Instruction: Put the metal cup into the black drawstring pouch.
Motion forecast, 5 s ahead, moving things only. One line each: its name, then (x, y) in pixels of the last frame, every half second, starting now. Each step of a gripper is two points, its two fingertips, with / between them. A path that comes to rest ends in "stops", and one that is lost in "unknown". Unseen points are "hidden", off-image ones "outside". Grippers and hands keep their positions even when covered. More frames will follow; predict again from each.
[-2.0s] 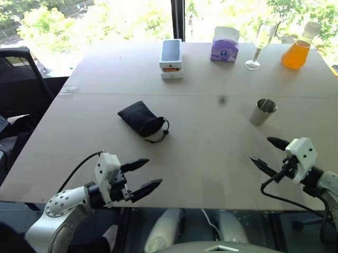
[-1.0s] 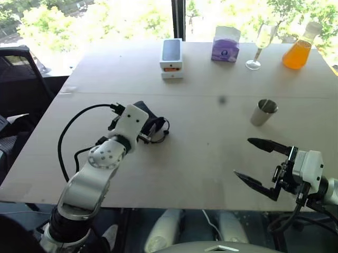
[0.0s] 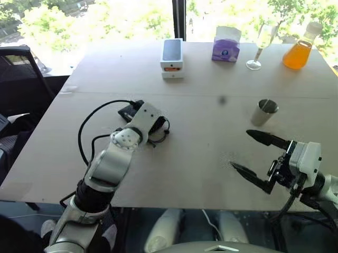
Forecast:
black drawstring pouch: (141, 119) (165, 118) (189, 121) (193, 120) (192, 119) (192, 118) (194, 117) (195, 118) (196, 116) (198, 109) (197, 102)
metal cup: (263, 112) (263, 112) (263, 112) (262, 110) (262, 111) (255, 113) (235, 121) (218, 122) (214, 128) (213, 122) hidden
left gripper: (156, 118)/(160, 121) (183, 116)/(185, 120) (206, 119)/(207, 122) (209, 118)/(211, 121) (208, 117)/(210, 120) (208, 115)/(210, 119) (211, 114)/(213, 117) (211, 114)/(213, 118) (210, 116)/(211, 119) (211, 113)/(212, 117) (211, 109)/(212, 112)
right gripper: (246, 131)/(230, 162) (258, 103)/(240, 123) (259, 102)/(248, 119) (259, 103)/(252, 111) (260, 105)/(254, 114) (253, 109)/(246, 118) (233, 120)/(224, 129) (213, 116)/(207, 124) (211, 121)/(203, 128) (212, 116)/(204, 124) (208, 110)/(200, 118)

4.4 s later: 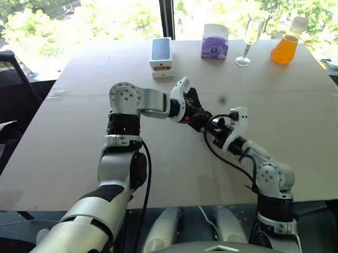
black drawstring pouch: (198, 110) (197, 103) (196, 97) (195, 93) (196, 97) (196, 106) (192, 118) (197, 118) (197, 119) (191, 124) (187, 125)
left gripper: (211, 114)/(212, 118) (211, 110)/(212, 113) (212, 105)/(213, 109) (212, 103)/(213, 106) (214, 99)/(215, 102) (212, 95)/(213, 99) (209, 105)/(210, 109) (209, 106)/(210, 109) (205, 108)/(206, 111) (195, 116)/(196, 120) (188, 117)/(189, 120)
right gripper: (212, 117)/(204, 125) (209, 111)/(201, 119) (205, 105)/(198, 113) (203, 102)/(196, 109) (200, 100)/(193, 108) (198, 104)/(191, 112) (194, 114)/(188, 121) (204, 110)/(198, 120) (226, 110)/(219, 121) (222, 122)/(217, 132) (210, 121)/(203, 136)

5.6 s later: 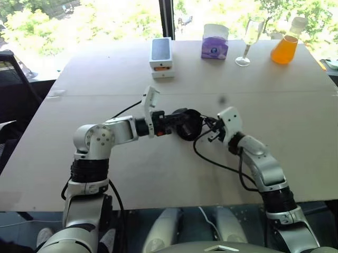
black drawstring pouch: (187, 124) (203, 122) (216, 120) stops
left gripper: (187, 114)/(188, 118) (201, 101)/(207, 106) (222, 74)/(232, 83) (229, 74)/(238, 85) (230, 76)/(237, 88) (231, 78)/(236, 91) (232, 78)/(236, 92) (233, 79)/(236, 88) (231, 76)/(237, 87) (232, 77)/(237, 85) (231, 86)/(234, 91)
right gripper: (206, 118)/(204, 121) (235, 94)/(233, 97) (236, 77)/(235, 80) (232, 76)/(231, 79) (231, 76)/(230, 79) (230, 76)/(229, 80) (231, 76)/(229, 79) (231, 76)/(230, 79) (232, 76)/(230, 79) (232, 75)/(230, 78) (242, 73)/(241, 76)

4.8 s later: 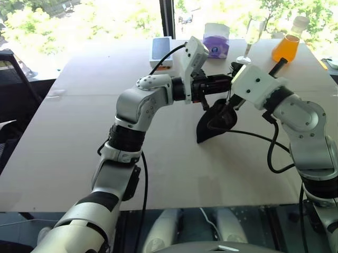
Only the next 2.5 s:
black drawstring pouch: (216, 120) (215, 123) (213, 126) (216, 127) (226, 128) (238, 132)
left gripper: (233, 79)/(235, 83) (229, 98)/(231, 101) (226, 113)/(229, 117) (228, 116)/(232, 120) (222, 103)/(231, 111) (191, 95)/(205, 109)
right gripper: (232, 74)/(230, 77) (257, 71)/(256, 74) (275, 78)/(274, 81) (281, 100)/(280, 103) (286, 118)/(278, 124) (289, 126)/(265, 140)

